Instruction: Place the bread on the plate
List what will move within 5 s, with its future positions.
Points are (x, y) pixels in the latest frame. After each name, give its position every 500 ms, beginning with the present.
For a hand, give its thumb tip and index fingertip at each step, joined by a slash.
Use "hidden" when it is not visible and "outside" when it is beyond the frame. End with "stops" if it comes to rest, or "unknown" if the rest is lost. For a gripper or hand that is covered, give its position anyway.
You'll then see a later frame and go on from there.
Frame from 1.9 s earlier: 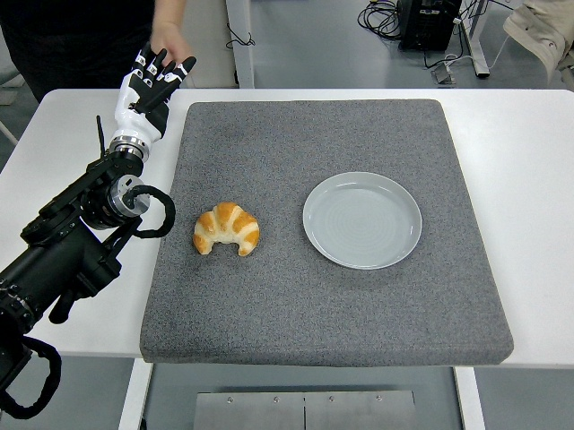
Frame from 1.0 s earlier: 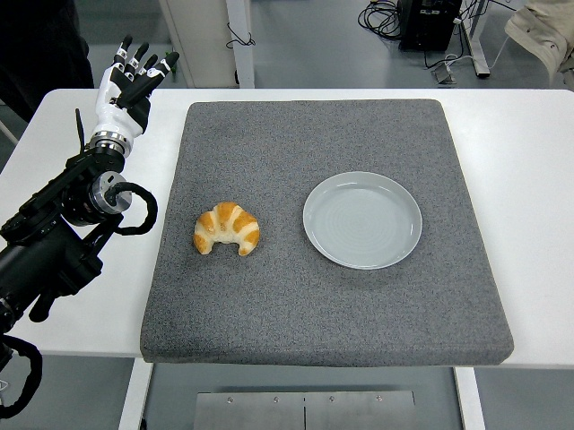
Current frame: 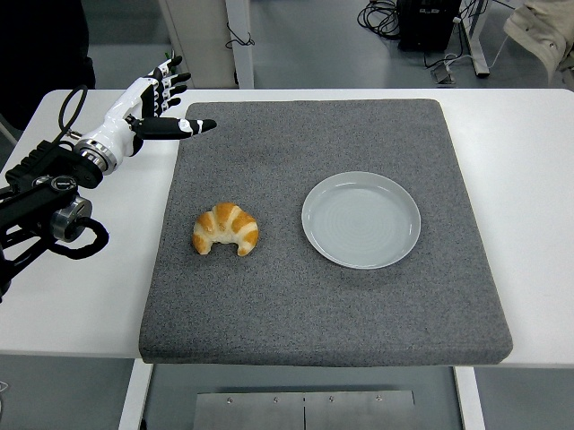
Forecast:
black and white robot hand: (215, 124)/(181, 58) (214, 154)/(197, 72) (214, 195)/(221, 111) (212, 227)/(233, 147) (221, 245)/(247, 167) (226, 249)/(252, 174) (236, 249)/(259, 184) (240, 246)/(265, 196) (241, 245)/(266, 200) (241, 246)/(266, 205) (242, 243)/(262, 214)

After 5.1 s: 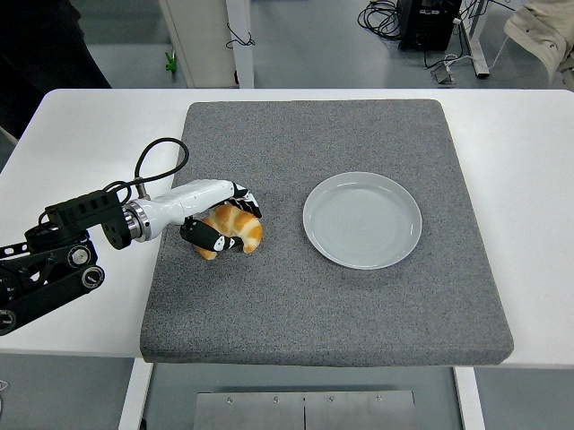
croissant: (229, 229) (226, 152) (221, 86) (267, 76) (332, 100) (355, 139) (359, 175) (358, 199) (354, 211) (353, 220) (351, 220)
black and white robot hand: (242, 242)/(261, 216) (240, 164)/(258, 136) (237, 97)/(255, 67) (282, 88)/(303, 57) (347, 115)/(372, 85) (369, 155)/(395, 128) (372, 189)/(396, 165) (371, 211)/(392, 189) (368, 222)/(386, 199) (365, 231)/(384, 208) (362, 233)/(385, 200)

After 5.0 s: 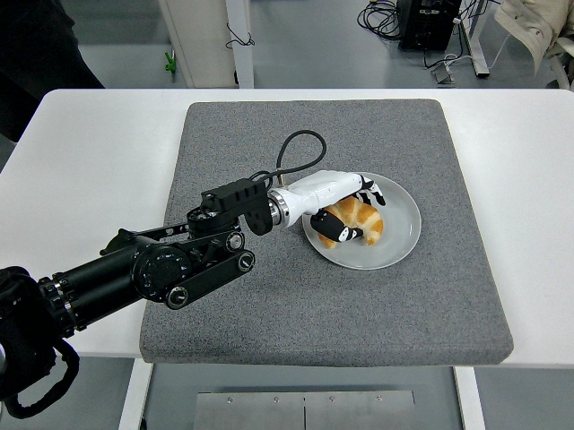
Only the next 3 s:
black and white robot hand: (362, 233)/(385, 204) (363, 236)/(390, 159) (377, 197)/(387, 112) (320, 130)/(305, 54) (243, 71)/(204, 24) (201, 48)/(152, 18) (199, 40)/(152, 24)

